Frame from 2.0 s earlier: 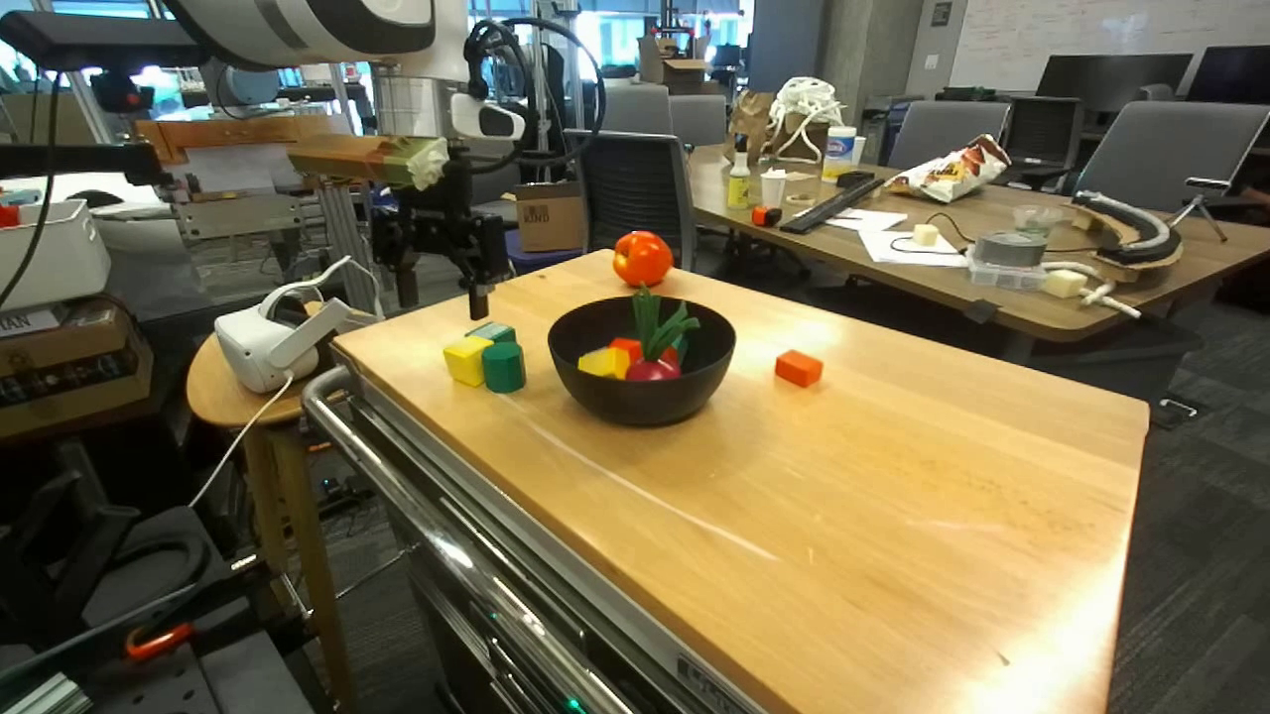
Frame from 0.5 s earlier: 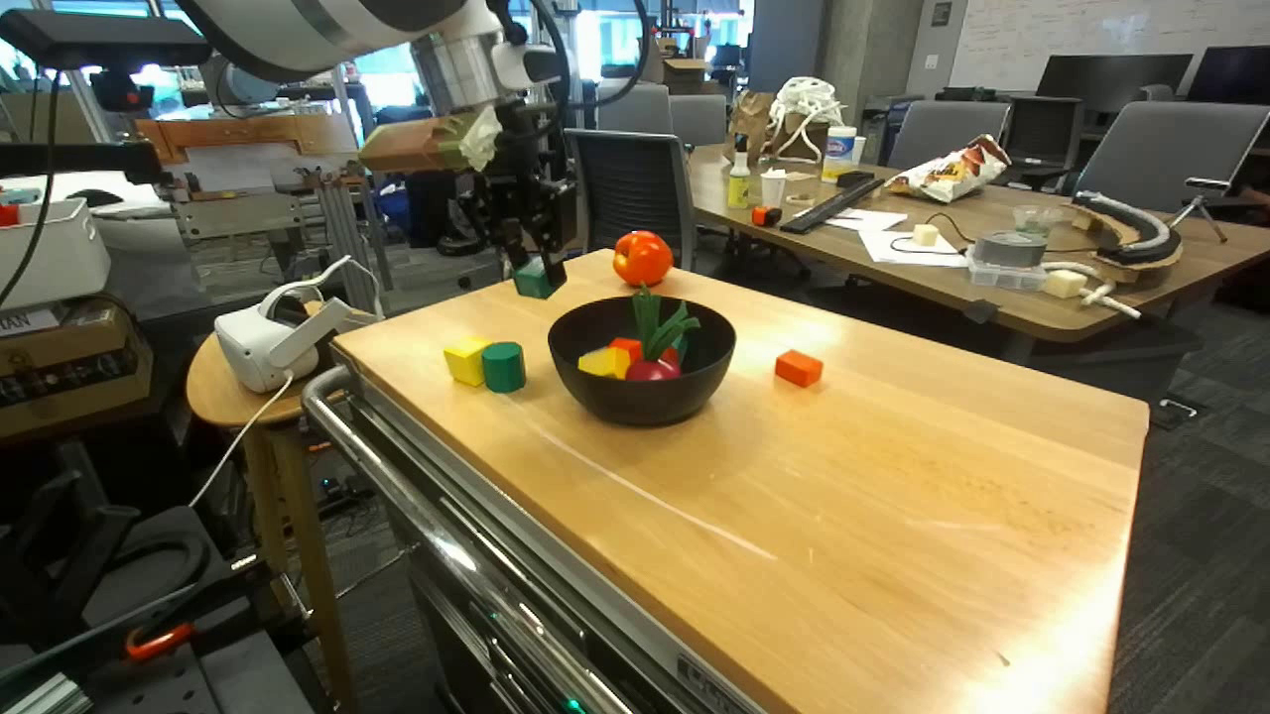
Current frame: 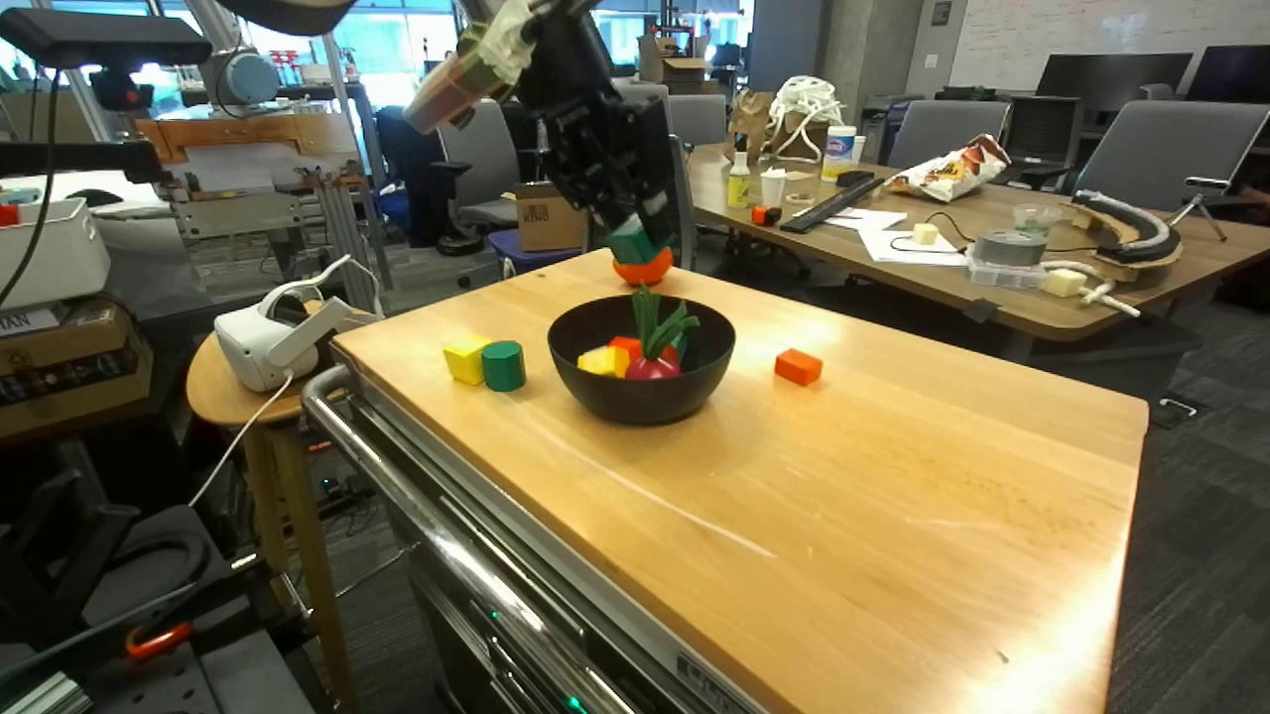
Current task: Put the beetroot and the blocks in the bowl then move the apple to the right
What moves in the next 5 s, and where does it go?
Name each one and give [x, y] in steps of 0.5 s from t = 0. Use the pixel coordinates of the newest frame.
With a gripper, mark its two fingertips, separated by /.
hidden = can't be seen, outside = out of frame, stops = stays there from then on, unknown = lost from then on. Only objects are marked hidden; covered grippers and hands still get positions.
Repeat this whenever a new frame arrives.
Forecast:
green cube block: [635, 240] [625, 340] [620, 350] [609, 369] stops
yellow cube block: [470, 361] [470, 361] [470, 361] [470, 361] [470, 361] [470, 361] [470, 361] [471, 361] [473, 360] [477, 351] [510, 283]
green cylinder block: [504, 367] [504, 367] [504, 367] [504, 367] [504, 367] [504, 367] [504, 367] [504, 367] [505, 368] [509, 360] [542, 286]
gripper: [661, 240]/[630, 246] [648, 351]/[619, 348] [628, 272]/[571, 266] [507, 206]/[445, 198] [443, 266]/[385, 253] [460, 297]/[402, 284] [498, 337]/[437, 325] [520, 363]/[460, 349] [522, 376]/[463, 360] [517, 385]/[469, 371] [551, 307]/[498, 305]

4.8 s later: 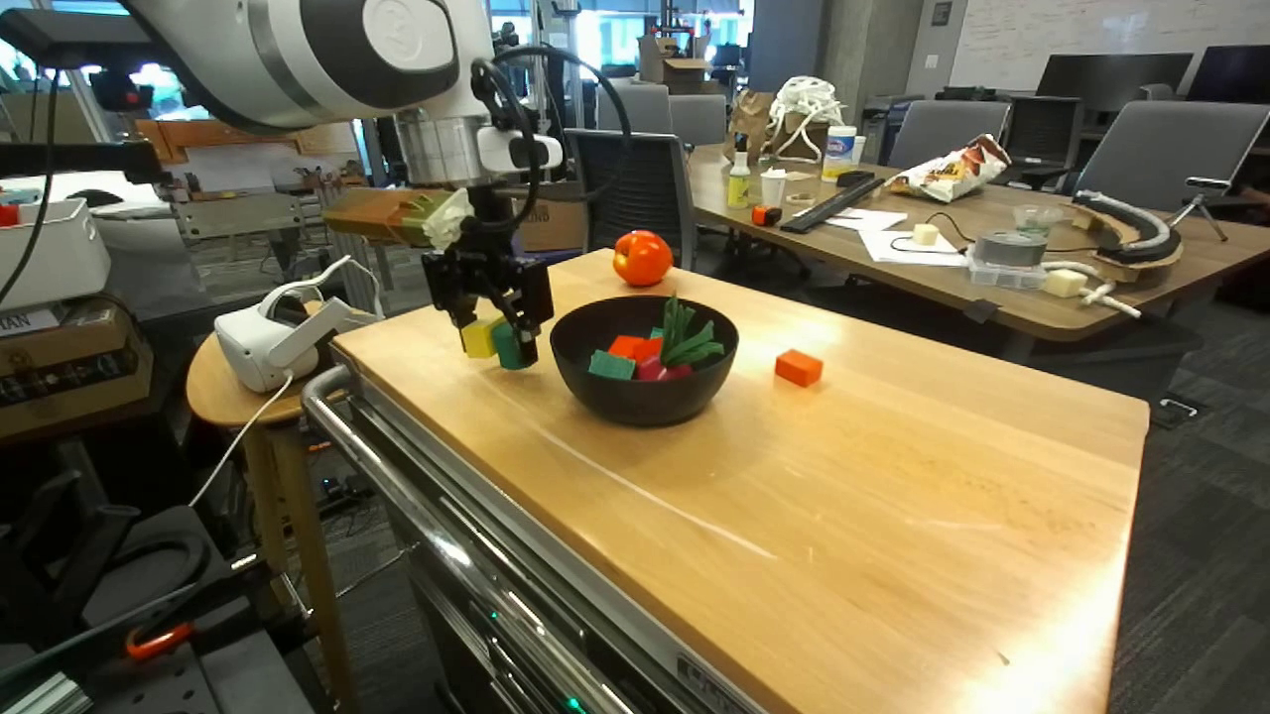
yellow cube block: [482, 337] [551, 202] [570, 260] [586, 332] stops
green cylinder block: [514, 345] [585, 198] [611, 257] [633, 330] stops
gripper: [526, 363]/[476, 353] [609, 205]/[549, 222] [650, 288]/[582, 300] [610, 356]/[513, 353] [606, 350]/[476, 356] [596, 202]/[449, 238] [589, 157]/[456, 200] [589, 67]/[513, 128] [627, 115]/[557, 169] [621, 159]/[545, 198] [619, 166]/[547, 191]

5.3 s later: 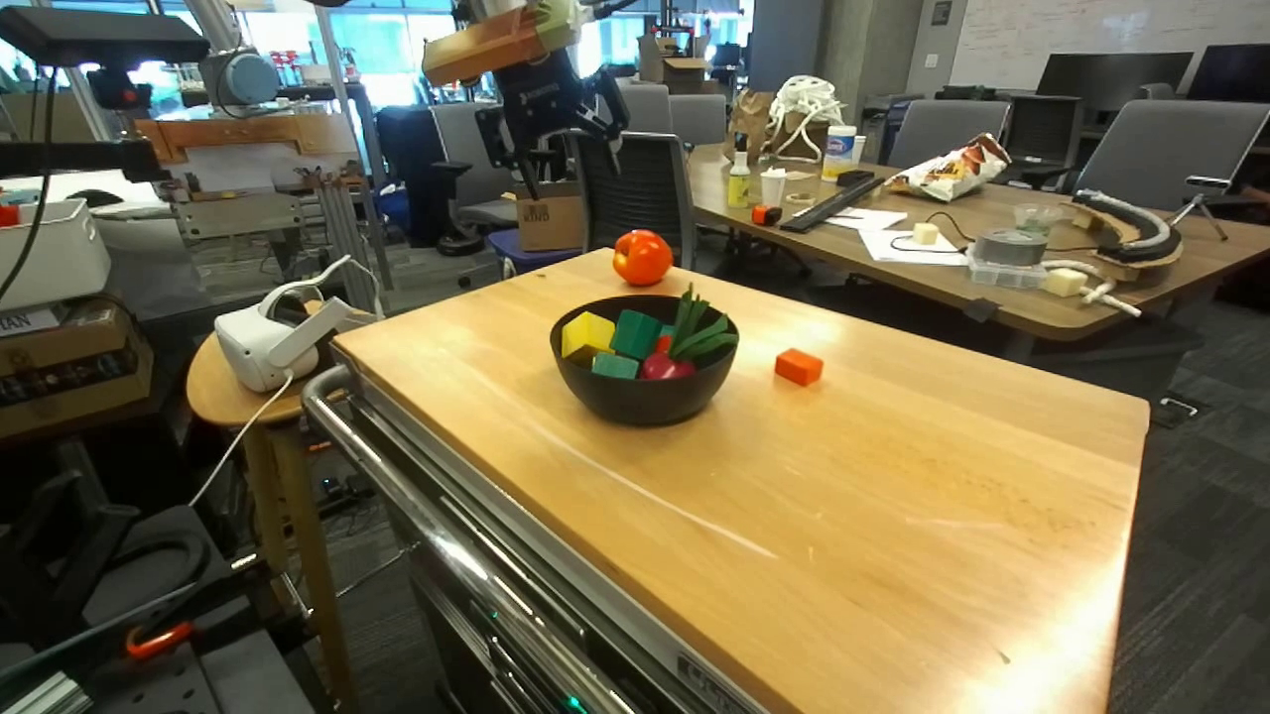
red apple: [641, 258] [641, 258] [641, 258] [641, 258] [641, 258] [641, 258] [641, 258] [646, 260] [655, 260] [686, 239] [762, 183]
gripper: [613, 178]/[542, 199] [628, 200]/[568, 207] [631, 212]/[575, 216] [631, 229]/[589, 221] [641, 226]/[605, 218] [658, 224]/[622, 223] [671, 232]/[635, 233] [676, 249]/[642, 252] [674, 271]/[645, 270] [704, 245]/[670, 248] [820, 106]/[771, 141]

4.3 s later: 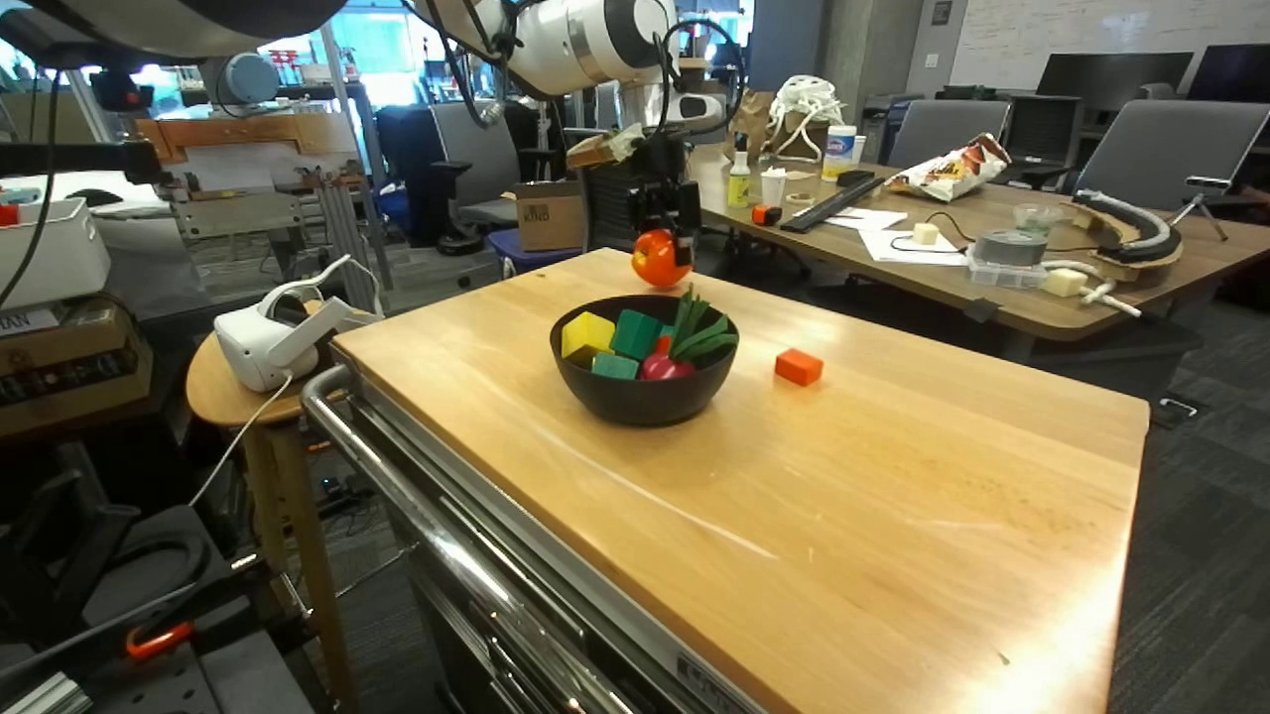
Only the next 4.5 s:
red apple: [661, 258] [737, 202] [813, 146] [850, 197] [827, 330] [809, 430] [786, 466] [784, 477] [789, 484] [795, 491]
gripper: [684, 267]/[655, 265] [771, 153]/[727, 177] [875, 95]/[817, 129] [900, 204]/[840, 208] [865, 362]/[824, 334] [823, 480]/[804, 430] [797, 513]/[790, 456] [769, 523]/[769, 466] [781, 518]/[779, 463] [775, 499]/[773, 441]

